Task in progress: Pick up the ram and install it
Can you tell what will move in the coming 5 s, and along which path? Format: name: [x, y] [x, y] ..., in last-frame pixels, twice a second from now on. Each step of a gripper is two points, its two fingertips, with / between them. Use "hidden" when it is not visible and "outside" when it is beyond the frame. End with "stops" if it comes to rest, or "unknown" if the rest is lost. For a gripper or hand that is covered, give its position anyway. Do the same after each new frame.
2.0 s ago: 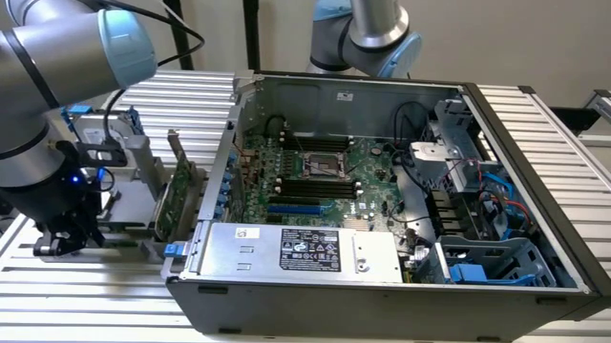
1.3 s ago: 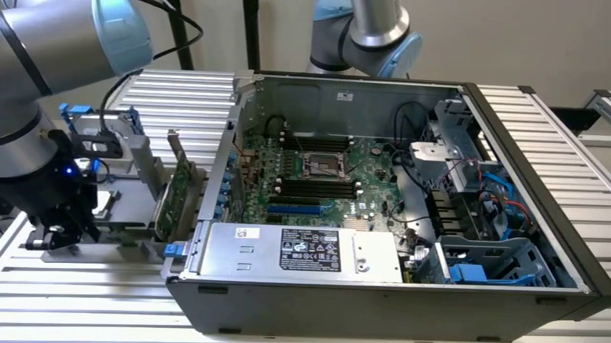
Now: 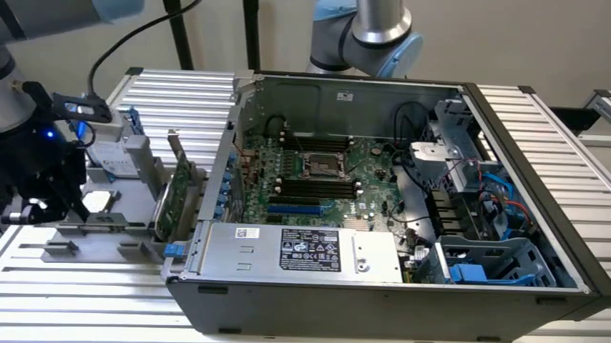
green RAM stick: [74, 222] [76, 212] [85, 202] [98, 191] [113, 182] [126, 173] [141, 167] [158, 162] [178, 162] [197, 162] [217, 162]
gripper: [80, 218]/[80, 218] [81, 209]/[81, 209] [89, 200]/[89, 200] [102, 191]/[102, 191] [116, 182]/[116, 182] [131, 172]/[131, 172] [147, 163]/[147, 163] [166, 160]/[166, 160] [186, 159]/[186, 159] [206, 160]/[206, 160] [226, 160]/[226, 160]

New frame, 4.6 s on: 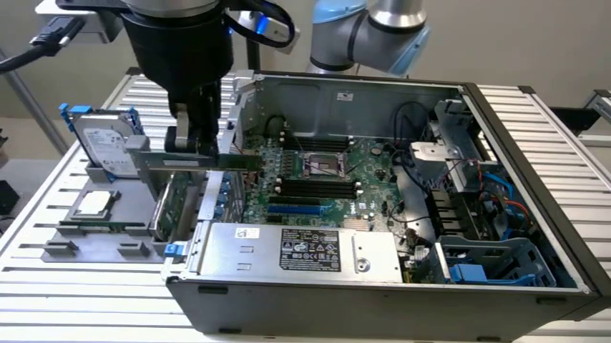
green RAM stick: [200, 162] [222, 162] [243, 163] [263, 165] [282, 168] [299, 169] [311, 163] [317, 157] [318, 151] [318, 145] [320, 144]
gripper: [210, 160]/[210, 160] [230, 160]/[230, 160] [250, 161]/[250, 161] [270, 163]/[270, 163] [289, 167]/[289, 167] [308, 169]/[308, 169] [320, 163]/[320, 163] [323, 153]/[323, 153] [323, 146]/[323, 146] stops

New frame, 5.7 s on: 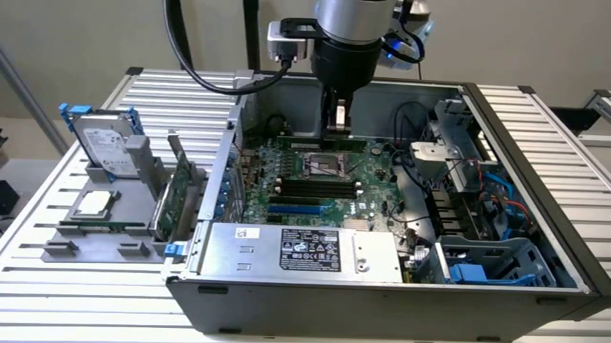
green RAM stick: [321, 145] [321, 145] [321, 145] [321, 145] [321, 145] [321, 146] [321, 146] [320, 151] [320, 155] [320, 161] [320, 166]
gripper: [326, 144]/[326, 144] [326, 144]/[326, 144] [326, 144]/[326, 144] [326, 144]/[326, 144] [326, 144]/[326, 144] [326, 144]/[326, 144] [325, 146]/[325, 146] [324, 150]/[324, 150] [324, 154]/[324, 154] [323, 163]/[323, 163] [324, 166]/[324, 166]

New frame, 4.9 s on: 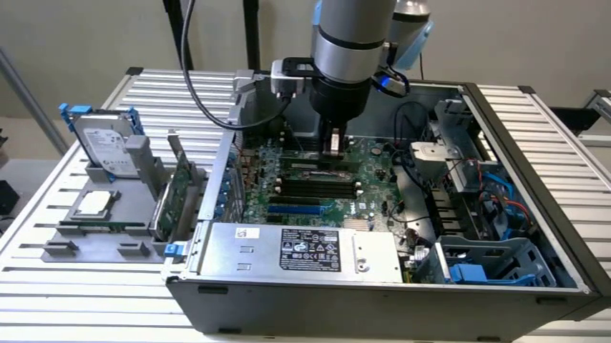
green RAM stick: [320, 165] [320, 168] [320, 171] [320, 175] [320, 177] [320, 179] [319, 182] stops
gripper: [324, 166]/[324, 166] [324, 169]/[324, 169] [324, 172]/[324, 172] [324, 175]/[324, 175] [324, 177]/[324, 177] [325, 179]/[325, 179] [325, 182]/[325, 182] stops

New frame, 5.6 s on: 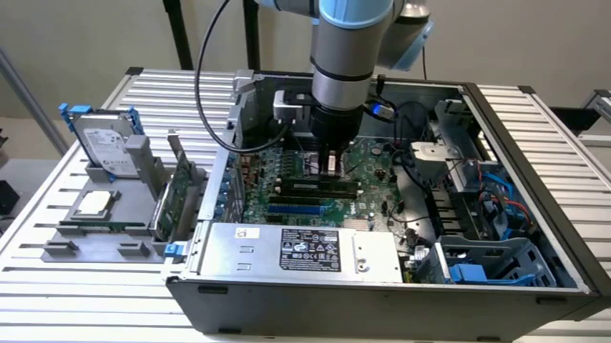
gripper: [324, 186]/[324, 186] [323, 186]/[323, 186] [323, 186]/[323, 186] [323, 185]/[323, 185] [323, 186]/[323, 186] [323, 172]/[324, 195] [323, 163]/[325, 198] [323, 158]/[325, 193] [323, 179]/[323, 179] stops

